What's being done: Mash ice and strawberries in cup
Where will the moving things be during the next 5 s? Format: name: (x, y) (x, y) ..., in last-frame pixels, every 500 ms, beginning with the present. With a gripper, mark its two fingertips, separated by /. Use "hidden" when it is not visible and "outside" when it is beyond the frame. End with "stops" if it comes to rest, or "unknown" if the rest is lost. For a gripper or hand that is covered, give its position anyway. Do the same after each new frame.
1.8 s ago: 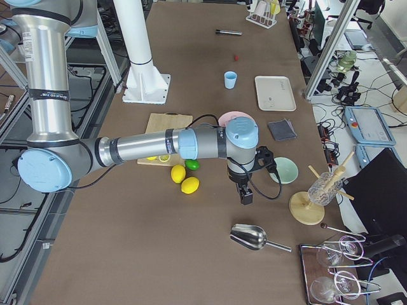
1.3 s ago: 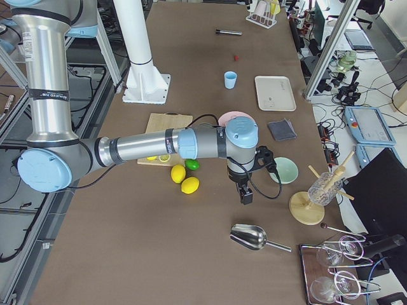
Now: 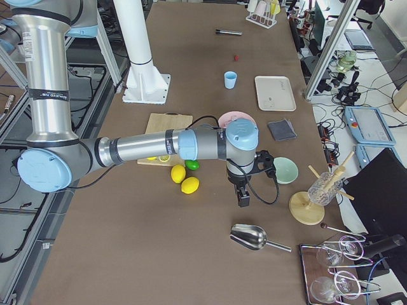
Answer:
robot's left gripper: (246, 5)/(245, 9) (246, 1)/(244, 6) outside/(244, 5) outside/(244, 3) stops
robot's right gripper: (234, 182)/(241, 204) (234, 182)/(241, 204) (236, 179)/(243, 201) (251, 145)/(256, 162) (243, 117)/(247, 130) (242, 115)/(245, 127) (241, 121)/(243, 130) (238, 123)/(240, 132) (237, 127)/(239, 135) stops

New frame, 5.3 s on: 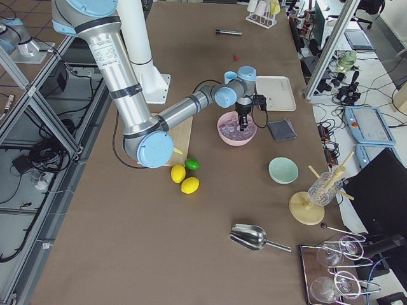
clear ice cube: (242, 131) (243, 111) (244, 91) (243, 79) (238, 74) hidden hidden hidden hidden hidden hidden
robot's right gripper: (240, 126)/(241, 130) (246, 105)/(246, 108) (245, 84)/(245, 88) (244, 71)/(244, 74) (239, 68)/(239, 72) (234, 71)/(234, 75) (235, 68)/(234, 76) (239, 82)/(239, 93) (236, 108)/(237, 119) (233, 115)/(235, 127) (228, 119)/(230, 129)

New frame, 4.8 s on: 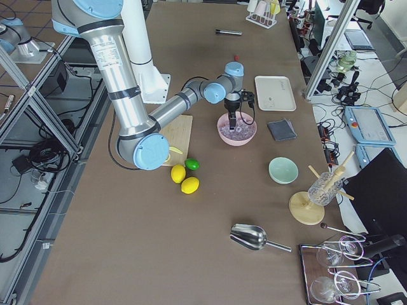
clear ice cube: (226, 131) (226, 131) (226, 131) (227, 129) (230, 121) (233, 111) (234, 94) (234, 77) hidden hidden hidden
robot's right gripper: (230, 118)/(232, 129) (227, 121)/(228, 130) (224, 122)/(226, 130) (224, 126)/(225, 131) (226, 123)/(227, 128) (235, 102)/(236, 108) (239, 82)/(239, 87) (236, 68)/(236, 73) (233, 67)/(232, 72) (233, 65)/(232, 74) (235, 68)/(233, 79)

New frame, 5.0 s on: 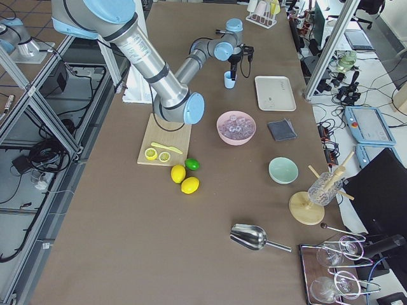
robot's left gripper: outside/(244, 2) outside/(247, 3) (248, 16)/(248, 21) (244, 36)/(245, 42) (241, 44)/(242, 50) (235, 52)/(235, 58) (236, 54)/(235, 61) (236, 55)/(235, 61) (237, 56)/(236, 59) (242, 52)/(242, 55) (236, 58)/(236, 61)
robot's right gripper: (235, 70)/(234, 81) (239, 94)/(240, 106) (240, 128)/(245, 144) (234, 171)/(242, 191) (228, 193)/(236, 215) (222, 196)/(230, 218) stops

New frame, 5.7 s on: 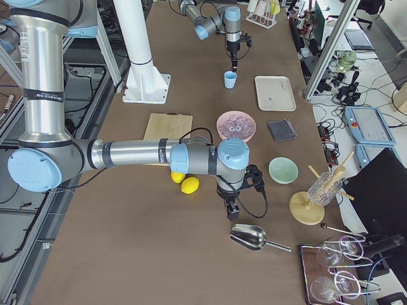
steel muddler with black tip: (229, 32) (229, 32) (229, 32) (229, 32) (229, 32) (229, 32) (229, 32) (229, 32) (230, 32) (240, 32) (250, 32)
robot's left gripper: (233, 69)/(233, 72) (231, 61)/(233, 68) (238, 41)/(238, 48) (242, 26)/(240, 32) (241, 25)/(240, 32) (237, 26)/(236, 32) (234, 28)/(232, 34) (232, 30)/(230, 35) (231, 32)/(230, 36) (232, 33)/(232, 35) (251, 33)/(250, 34)

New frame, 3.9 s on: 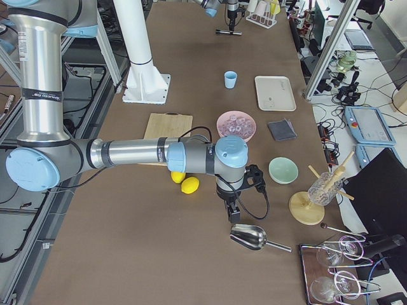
steel muddler with black tip: (229, 32) (239, 32) (248, 32) (253, 39) (253, 45) (247, 47) (245, 48) (242, 50) (240, 53) (244, 54) (242, 59)
robot's left gripper: (231, 32)/(230, 36) (231, 33)/(231, 35) (247, 33)/(247, 34) (265, 32)/(264, 33) (253, 49)/(251, 49) (250, 45)/(248, 45) (249, 47)/(247, 48) (246, 46)/(244, 48) (242, 49)/(241, 50) (247, 50)/(245, 52) (244, 53)/(243, 55)

